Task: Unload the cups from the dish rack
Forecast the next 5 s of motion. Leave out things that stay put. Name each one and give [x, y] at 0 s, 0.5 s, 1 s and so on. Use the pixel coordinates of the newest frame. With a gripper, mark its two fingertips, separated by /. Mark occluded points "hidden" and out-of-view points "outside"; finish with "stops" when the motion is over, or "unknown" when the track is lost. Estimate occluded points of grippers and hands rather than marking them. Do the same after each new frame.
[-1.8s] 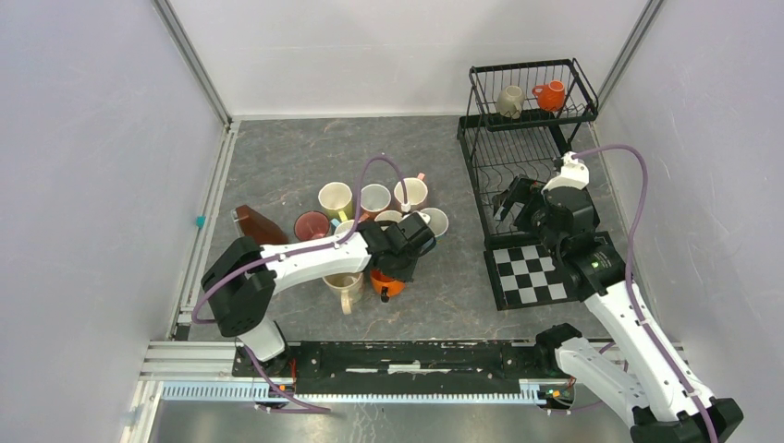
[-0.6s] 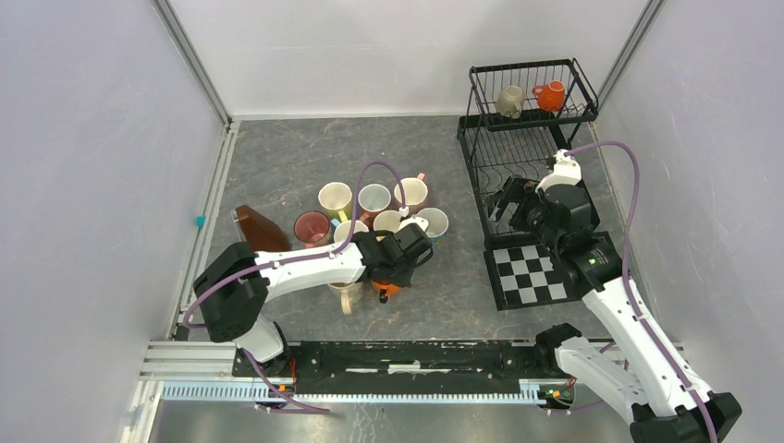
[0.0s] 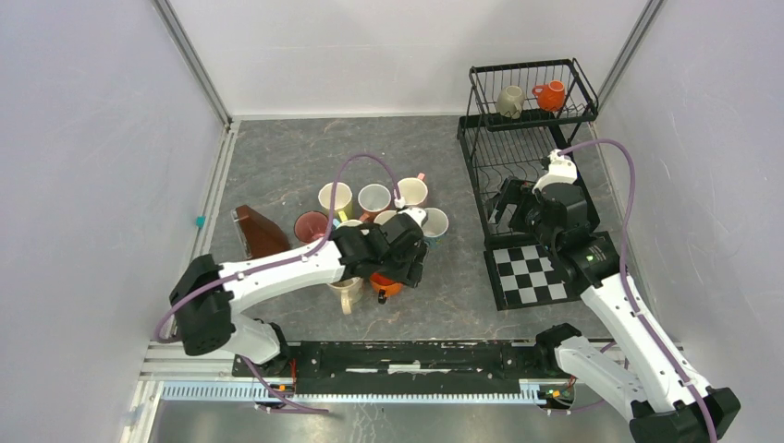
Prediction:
small grey-beige mug: [510, 102] [510, 102] [510, 102] [510, 102] [510, 102] [510, 102] [510, 102] [510, 99] [511, 85] [508, 84] [465, 136]
robot's left gripper: [396, 269]/[419, 278] [394, 244]/[427, 255] [374, 229]/[407, 239] [374, 224]/[406, 233] [375, 226]/[408, 236] [373, 228]/[406, 237] [372, 228]/[404, 238] [371, 227]/[404, 237] [370, 227]/[403, 236] [369, 216]/[400, 223] [388, 197]/[414, 194]
robot's right gripper: [488, 201]/[523, 206] [486, 174]/[523, 177] [492, 100]/[532, 104] [500, 74]/[537, 75] [497, 87]/[531, 84] [497, 93]/[529, 89] [501, 96]/[524, 93] [500, 94]/[524, 92] [505, 74]/[530, 75] [506, 70]/[531, 73] [450, 130]/[469, 131]

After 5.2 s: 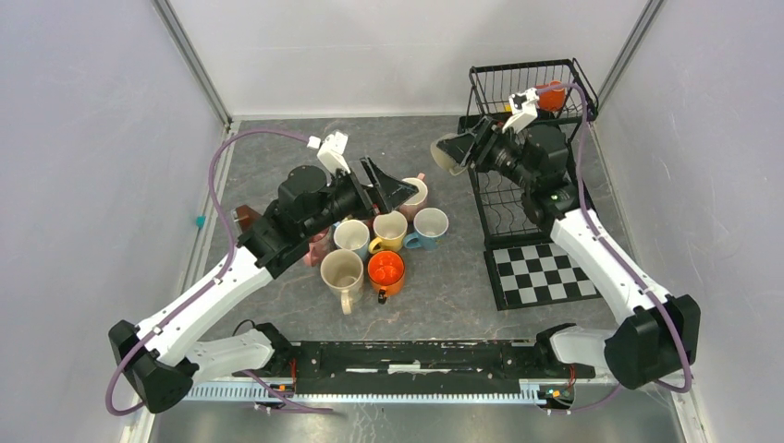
small grey-beige mug: [450, 154] [435, 170] [427, 176] [426, 177] [426, 179] [424, 187] [415, 200] [406, 216] [395, 241] [386, 261] [384, 262]
robot's left gripper: [392, 194]/[416, 187] [406, 192]/[423, 181] [417, 188]/[426, 180] [427, 182]/[430, 179] [429, 179]/[430, 178] [429, 181]/[430, 181] [423, 187]/[424, 186] [411, 220]/[412, 220] [402, 252]/[404, 252] [397, 264]/[400, 264] [397, 264]/[399, 264]
robot's right gripper: [441, 143]/[457, 144] [427, 167]/[437, 170] [424, 165]/[430, 169] [422, 166]/[427, 171] [422, 167]/[425, 174] [421, 169]/[428, 175] [429, 168]/[445, 172] [450, 160]/[478, 161] [470, 171]/[500, 172] [469, 178]/[499, 178] [468, 181]/[497, 181]

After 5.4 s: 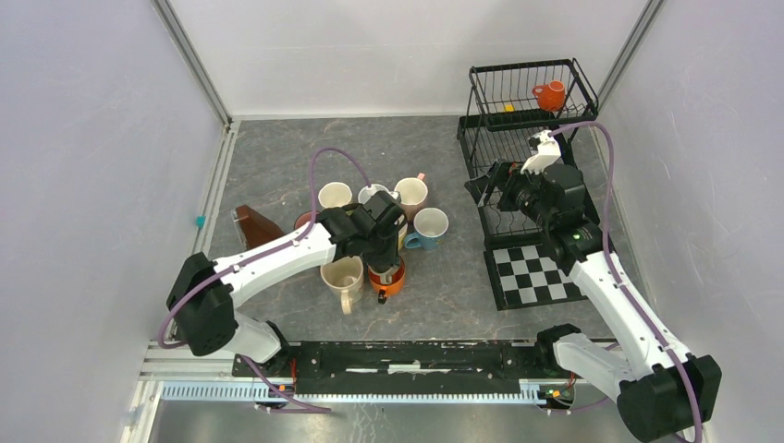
robot's left gripper: [396, 264]/[398, 265] [397, 264]/[399, 264] [395, 264]/[402, 264] [394, 262]/[403, 262] [390, 260]/[401, 260] [385, 249]/[404, 251] [375, 237]/[409, 242] [372, 229]/[404, 236] [371, 227]/[403, 236] stops
robot's right gripper: [467, 183]/[497, 183] [467, 183]/[497, 183] [467, 184]/[497, 184] [466, 184]/[495, 184] [466, 184]/[495, 184] [467, 183]/[496, 183] [472, 168]/[504, 168] [507, 97]/[548, 99] [537, 76]/[578, 80] [545, 68]/[582, 71] [542, 81]/[575, 85]

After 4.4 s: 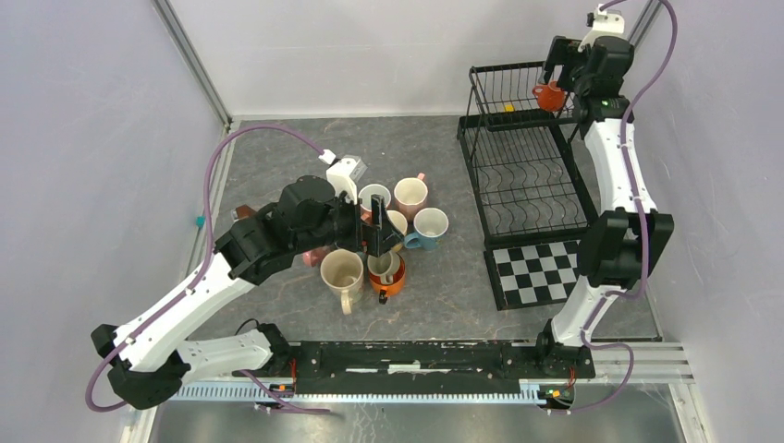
small orange mug: [550, 95] [550, 95] [549, 96] [547, 97] [543, 99] [538, 102] [536, 99] [535, 94] [539, 80] [533, 81] [522, 77]
robot's left gripper: [371, 227]/[402, 236] [368, 224]/[400, 234] [367, 223]/[399, 233] [366, 223]/[398, 233] [365, 223]/[397, 233] [365, 223]/[397, 233] [366, 223]/[398, 233] [368, 224]/[400, 234] [369, 222]/[401, 232] [378, 210]/[408, 215] [402, 197]/[429, 196]
robot's right gripper: [546, 65]/[584, 69] [544, 76]/[578, 79] [544, 83]/[572, 85] [542, 84]/[567, 85] [532, 91]/[558, 91] [526, 96]/[553, 94] [530, 94]/[549, 94] [530, 87]/[549, 89] [536, 70]/[556, 73] [532, 72]/[551, 75] [523, 68]/[540, 74]

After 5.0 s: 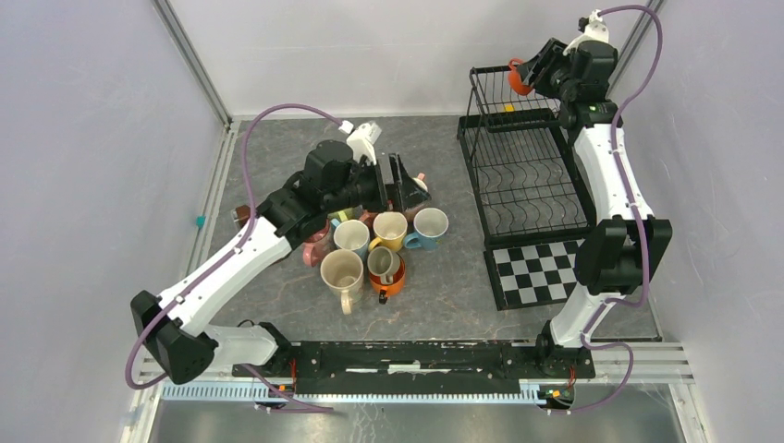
small orange mug: [522, 77] [514, 86] [506, 90] [494, 98] [479, 107] [468, 113] [464, 116] [461, 121] [452, 121] [438, 125] [412, 153]
robot's left gripper: [402, 196]/[429, 195] [447, 127]/[470, 119] [470, 108]/[488, 98] [472, 112]/[485, 102] [468, 118]/[476, 110] [467, 115]/[470, 112] [468, 114]/[469, 113] [463, 122]/[463, 121] [454, 118]/[454, 117] [438, 123]/[439, 122] [416, 154]/[418, 153]
robot's right gripper: [523, 68]/[540, 74] [517, 76]/[530, 85] [510, 79]/[520, 89] [493, 96]/[500, 106] [478, 105]/[484, 114] [470, 104]/[474, 113] [468, 106]/[471, 115] [463, 114]/[467, 126] [463, 119]/[469, 131] [474, 135]/[487, 144] [476, 170]/[497, 175]

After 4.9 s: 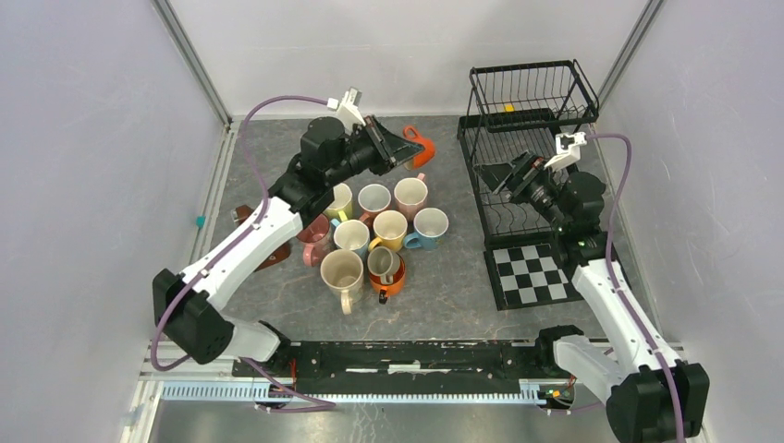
small orange mug: [419, 148] [362, 185] [323, 203] [307, 216] [309, 225] [310, 228] stops
robot's left gripper: [421, 148]/[422, 147] [374, 188]/[376, 187] [325, 203]/[327, 203] [318, 210]/[320, 210] [318, 221]/[320, 220] [321, 225]/[322, 225] stops
robot's right gripper: [476, 166]/[496, 171] [478, 188]/[503, 191] [477, 196]/[502, 198] [475, 199]/[500, 201] stops

